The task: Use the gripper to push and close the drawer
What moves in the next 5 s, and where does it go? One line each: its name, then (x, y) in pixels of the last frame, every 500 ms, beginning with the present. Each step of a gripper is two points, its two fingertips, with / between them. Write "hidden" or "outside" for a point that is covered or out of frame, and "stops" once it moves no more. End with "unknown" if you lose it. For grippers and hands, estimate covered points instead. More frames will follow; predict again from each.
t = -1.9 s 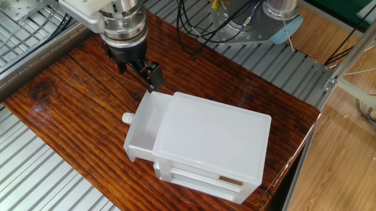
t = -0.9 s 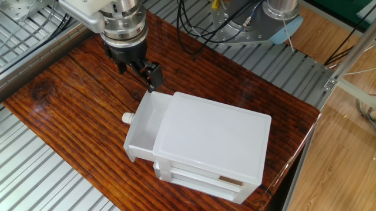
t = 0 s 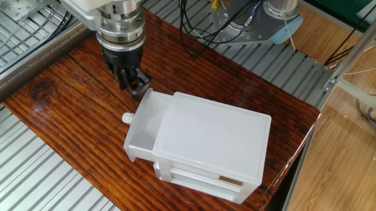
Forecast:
gripper: (129, 91)/(129, 91) (126, 95)/(126, 95) (122, 100)/(122, 100) (116, 108)/(114, 103) (114, 113)/(112, 106) (117, 115)/(115, 106) (120, 114)/(117, 104) (119, 115)/(117, 105) (116, 118)/(115, 108) (117, 116)/(116, 106) (123, 117)/(120, 106)

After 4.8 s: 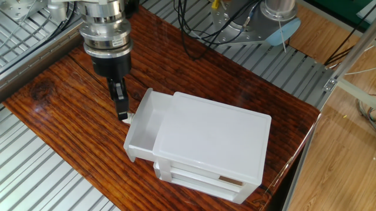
gripper: (121, 116)/(119, 106) (123, 119)/(119, 107) (122, 121)/(118, 108) (123, 123)/(120, 110) (120, 123)/(116, 110) (117, 109)/(114, 101) (119, 92)/(119, 91) (117, 88)/(117, 88) (114, 93)/(114, 93) (116, 104)/(116, 104) (120, 111)/(120, 111)

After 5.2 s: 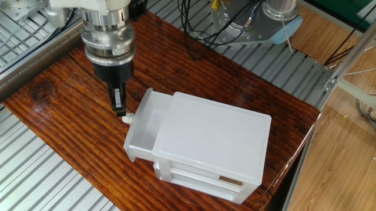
white plastic drawer: (182, 136) (182, 136) (182, 136) (184, 137) (186, 137) (190, 138) (195, 139) (200, 141) (204, 142) (207, 143) (209, 143)
gripper: (120, 112)/(120, 112) (123, 117)/(123, 116) (126, 117)/(126, 117) (129, 118)/(129, 117) (131, 119)/(131, 118) (135, 119)/(135, 119) (140, 120)/(140, 119) (146, 121)/(146, 120) (150, 122)/(150, 121) (154, 122)/(153, 122) (156, 123)/(156, 123)

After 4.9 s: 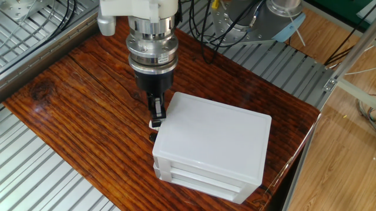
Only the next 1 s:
gripper: (156, 123)/(156, 123) (147, 115)/(147, 115) (127, 102)/(127, 102)

